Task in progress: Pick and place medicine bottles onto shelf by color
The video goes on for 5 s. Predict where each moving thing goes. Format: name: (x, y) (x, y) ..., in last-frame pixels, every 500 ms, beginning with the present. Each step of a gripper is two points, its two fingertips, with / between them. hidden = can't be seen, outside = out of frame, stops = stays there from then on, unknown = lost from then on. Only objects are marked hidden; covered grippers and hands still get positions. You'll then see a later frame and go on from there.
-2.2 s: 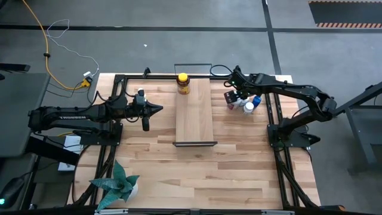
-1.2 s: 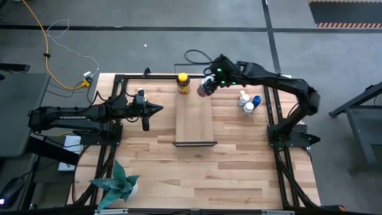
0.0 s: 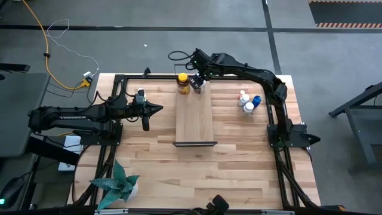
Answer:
robot's left gripper: (163, 107)/(163, 107) (163, 107)/(163, 107) (163, 107)/(163, 107) (161, 113)/(161, 113) (158, 110)/(158, 110) (159, 109)/(159, 109) (159, 109)/(159, 110) (159, 101)/(163, 110) (145, 96)/(154, 102) (142, 99)/(151, 104) (143, 102)/(152, 107)
robot's right gripper: (197, 82)/(203, 77) (196, 81)/(203, 75) (203, 83)/(210, 75) (215, 100)/(221, 89) (218, 110)/(222, 100) (219, 109)/(224, 99) (220, 105)/(225, 96) stops

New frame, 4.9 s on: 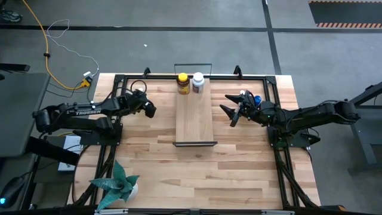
robot's left gripper: (143, 101)/(152, 105) (142, 101)/(151, 106) (143, 101)/(150, 106) (144, 102)/(150, 105) (144, 102)/(150, 105) (150, 101)/(155, 105) (163, 93)/(168, 99) (178, 95)/(182, 101) (181, 93)/(184, 100) (179, 91)/(183, 97) (180, 90)/(184, 96)

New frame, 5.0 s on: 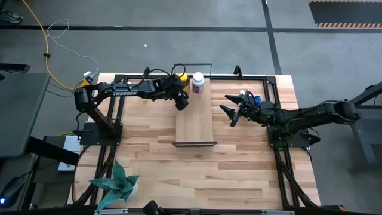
robot's left gripper: (180, 90)/(184, 96) (179, 90)/(184, 97) (178, 86)/(184, 94) (177, 97)/(181, 107) (158, 102)/(160, 113) stops
robot's right gripper: (220, 104)/(225, 96) (220, 104)/(225, 96) (220, 104)/(225, 96) (220, 105)/(225, 96) (220, 105)/(225, 96) (223, 99)/(229, 94) (242, 102)/(252, 101) (243, 104)/(253, 104) (239, 105)/(249, 104) (231, 114)/(239, 109) (239, 131)/(241, 122)

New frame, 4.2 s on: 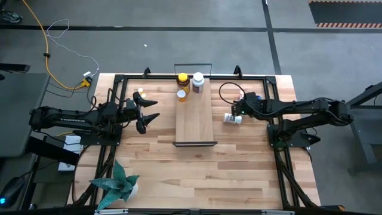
white bottle with printed label: (233, 119) hidden hidden hidden hidden hidden hidden hidden (206, 102) (185, 107) (180, 112)
robot's left gripper: (158, 103)/(160, 114) (158, 103)/(160, 114) (158, 103)/(160, 114) (158, 103)/(160, 114) (158, 103)/(160, 114) (158, 103)/(160, 114) (158, 103)/(160, 114) (158, 103)/(160, 114) (163, 104)/(165, 115) (169, 108)/(171, 120) (171, 108)/(174, 120)
robot's right gripper: (237, 106)/(246, 104) (236, 120)/(242, 112) (240, 128)/(241, 118) (235, 121)/(235, 111) (238, 122)/(233, 113) (238, 121)/(232, 114) (241, 120)/(238, 115) (239, 112)/(238, 106) (210, 101)/(211, 95) (189, 112)/(189, 105) (185, 116)/(185, 109)

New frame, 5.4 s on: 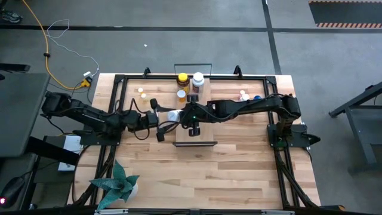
white bottle with printed label: (176, 115) (174, 112) (170, 109) (164, 108) (166, 105) (170, 104) (174, 106) (176, 108) (178, 108) (180, 109) (196, 93)
robot's left gripper: (176, 110)/(178, 123) (177, 112)/(179, 120) (170, 105)/(173, 111) (161, 104)/(162, 111) (165, 102)/(165, 107) (170, 102)/(171, 107) (175, 106)/(174, 110) (175, 107)/(175, 112) (177, 109)/(177, 117) (176, 111)/(175, 118) (175, 114)/(173, 121)
robot's right gripper: (183, 118)/(183, 111) (183, 119)/(183, 110) (200, 111)/(201, 102) (198, 110)/(200, 102) (184, 110)/(186, 102) (178, 110)/(180, 103) (179, 111)/(179, 104) (178, 113)/(179, 106) (180, 114)/(180, 108) (185, 112)/(187, 105) (204, 99)/(208, 93)

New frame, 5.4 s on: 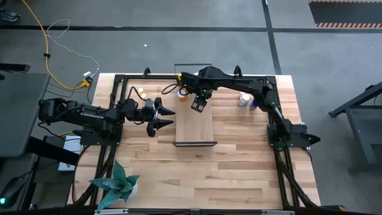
robot's left gripper: (175, 114)/(173, 121) (175, 113)/(174, 121) (175, 113)/(174, 121) (175, 113)/(174, 121) (175, 113)/(174, 121) (172, 111)/(171, 119) (171, 107)/(171, 116) stops
robot's right gripper: (202, 102)/(205, 97) (203, 102)/(206, 97) (197, 101)/(201, 94) (191, 97)/(195, 90) (193, 95)/(196, 86) (206, 105)/(210, 97) (208, 103)/(211, 96) (214, 95)/(220, 90) (233, 89)/(241, 88) (254, 95)/(263, 97) (254, 97)/(263, 99)

